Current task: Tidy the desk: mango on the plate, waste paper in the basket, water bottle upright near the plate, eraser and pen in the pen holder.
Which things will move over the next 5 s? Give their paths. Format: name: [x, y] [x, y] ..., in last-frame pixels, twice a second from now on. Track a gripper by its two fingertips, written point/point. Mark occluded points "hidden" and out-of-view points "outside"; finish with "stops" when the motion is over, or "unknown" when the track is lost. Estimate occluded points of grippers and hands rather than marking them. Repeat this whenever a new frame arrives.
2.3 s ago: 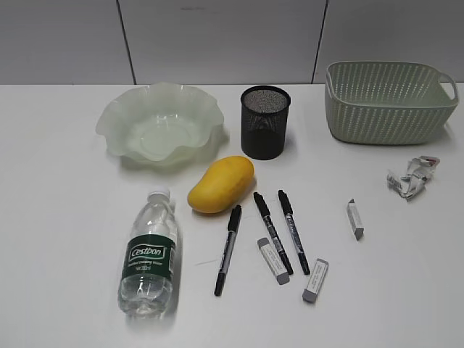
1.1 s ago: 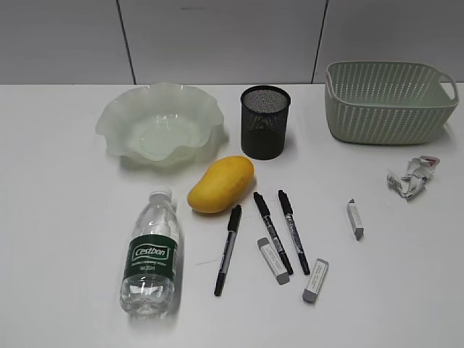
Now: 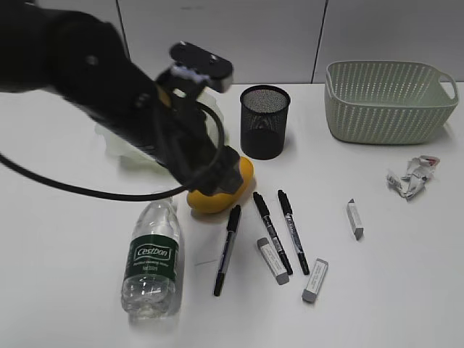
yellow mango: [221, 184] [221, 184] [223, 187] [209, 173] [185, 148] [171, 130] stops
robot's left gripper: [198, 159]/[232, 183] [214, 157]/[245, 181] [214, 176]/[242, 199] [217, 119]/[248, 140] [151, 83]/[182, 94] [150, 109]/[183, 122] [77, 70]/[112, 82] outside outside stops

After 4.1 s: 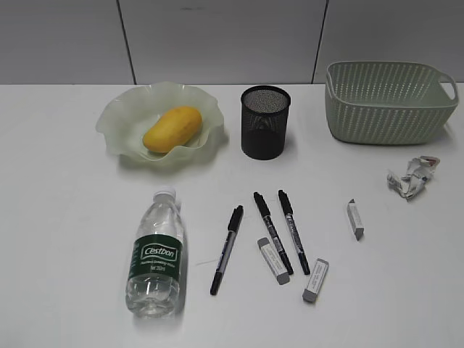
crumpled waste paper: [413, 177] [413, 177] [413, 177] [411, 177] [416, 147] [444, 54] hidden hidden hidden hidden hidden
robot's left gripper: outside outside outside outside outside outside outside outside outside outside [101, 184]/[141, 188]
robot's right gripper: outside outside outside [417, 163]/[462, 165] [415, 168]/[426, 169] [436, 16]/[437, 16] [425, 31]/outside outside outside stops

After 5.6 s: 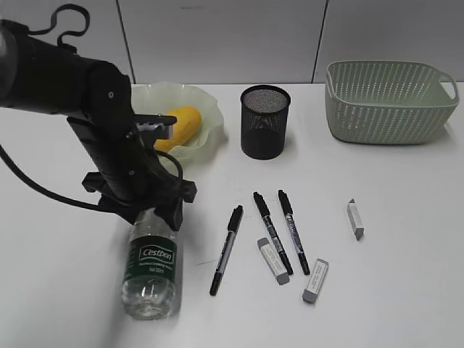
water bottle with green label: [153, 257] [150, 172] [149, 162] stops
robot's left gripper: [141, 218]/[174, 222] [133, 140]/[157, 146] [135, 133]/[156, 144] [124, 120]/[156, 139] outside outside stops
robot's right gripper: outside outside outside outside outside outside outside outside outside [326, 193]/[356, 190] [272, 200]/[294, 195]

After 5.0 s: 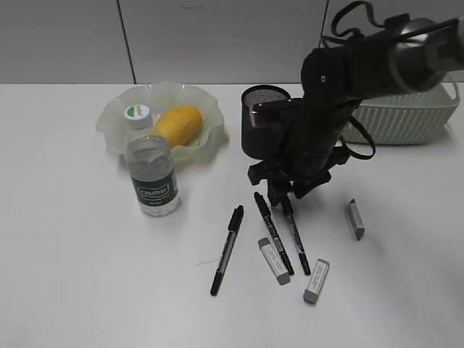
black marker pen: [294, 232] [290, 159] [282, 39] [267, 87] [270, 111] stops
grey and white eraser: [315, 280] [338, 288] [351, 293] stops
robot's left gripper: outside outside outside outside outside outside outside outside outside [170, 159]/[198, 181] [225, 196]/[254, 213]
robot's right gripper: [272, 199]/[295, 194] [283, 201]/[291, 198] outside [263, 66]/[271, 64] [260, 62]/[292, 54] outside outside stops

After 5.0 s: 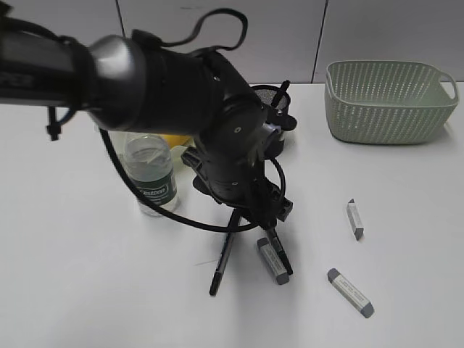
black marker pen: [227, 249] [227, 250] [222, 237] [256, 129] [279, 63] [276, 92] [274, 109] stops
robot's left gripper: [225, 196]/[254, 213] [218, 206]/[240, 214] [230, 207]/[236, 210] [306, 10]/[309, 11] [287, 14]/[289, 15] [270, 39]/[286, 46] [190, 23]/[209, 31] outside outside stops

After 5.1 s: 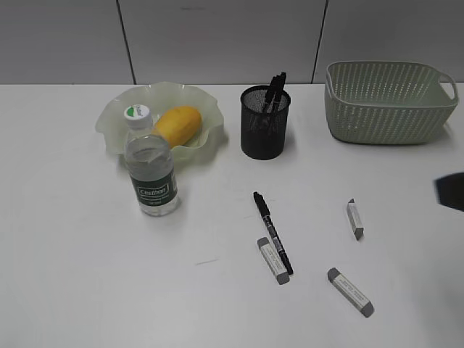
black marker pen: [273, 233] [273, 233] [273, 233] [269, 164] [265, 95] [263, 78] [260, 96] [259, 108] stops
robot's left gripper: outside outside outside outside outside outside outside outside outside [68, 105]/[80, 120] [260, 233]/[292, 249]
robot's right gripper: [443, 186]/outside [261, 193]/[287, 183] [248, 216]/[269, 208] [246, 101]/[255, 99] [264, 19]/[273, 17] [258, 73]/[287, 68] [372, 129]/[409, 115] outside stops

